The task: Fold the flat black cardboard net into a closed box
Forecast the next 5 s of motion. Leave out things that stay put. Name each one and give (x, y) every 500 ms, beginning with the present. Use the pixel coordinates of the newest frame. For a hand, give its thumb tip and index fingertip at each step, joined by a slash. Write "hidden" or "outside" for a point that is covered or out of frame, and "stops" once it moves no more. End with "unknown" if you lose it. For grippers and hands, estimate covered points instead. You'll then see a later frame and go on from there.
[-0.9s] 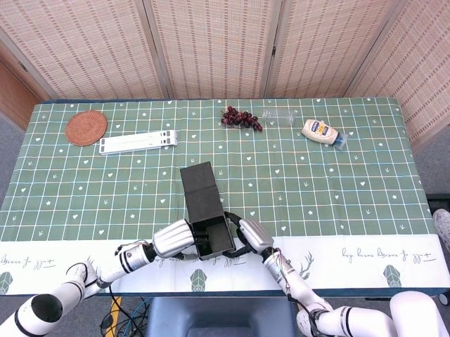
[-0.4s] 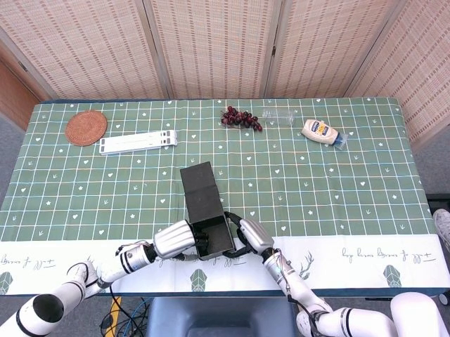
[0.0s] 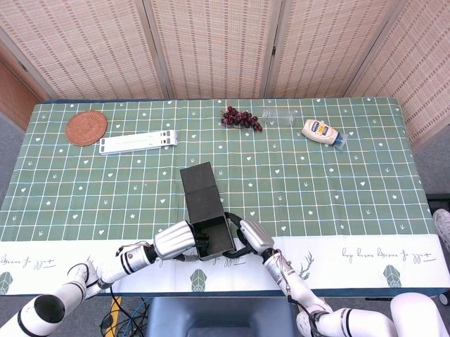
black cardboard box: (207, 213) (213, 203) (221, 192) (212, 192) (209, 193) (209, 193) (210, 193) (210, 193) (210, 193) (209, 192) (215, 196)
left robot hand: (198, 258)/(207, 244) (195, 256)/(209, 238) (190, 247)/(207, 227) (174, 237)/(192, 206) (171, 234)/(180, 193) (169, 237)/(167, 192) (182, 237)/(177, 193) (195, 237)/(191, 194) (201, 236)/(192, 194) (201, 235)/(191, 197) (204, 245)/(196, 204)
right robot hand: (224, 253)/(224, 213) (225, 246)/(229, 206) (230, 234)/(238, 195) (219, 232)/(228, 190) (222, 239)/(227, 195) (241, 217)/(246, 166) (255, 208)/(263, 154) (263, 208)/(272, 154) (265, 209)/(274, 157) (266, 209)/(274, 165) (243, 202)/(250, 157)

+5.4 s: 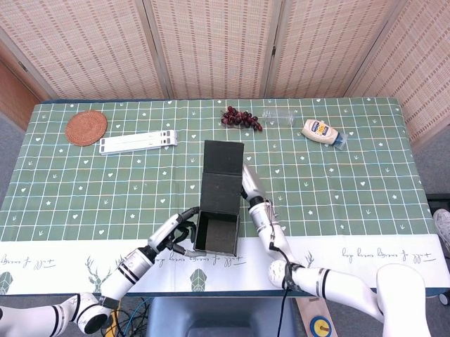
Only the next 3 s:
black cardboard box: (220, 199) (212, 226) (206, 224) (201, 225) (202, 221) (202, 215) (206, 220)
left robot hand: (206, 253)/(200, 209) (201, 245)/(194, 204) (188, 238)/(188, 196) (179, 237)/(176, 192) (168, 228)/(158, 184) (163, 225)/(152, 180) (158, 223)/(147, 176)
right robot hand: (224, 197)/(231, 151) (194, 203)/(201, 152) (195, 228)/(186, 177) (200, 234)/(182, 188) (209, 236)/(187, 199) (207, 228)/(193, 207) (217, 228)/(205, 206)

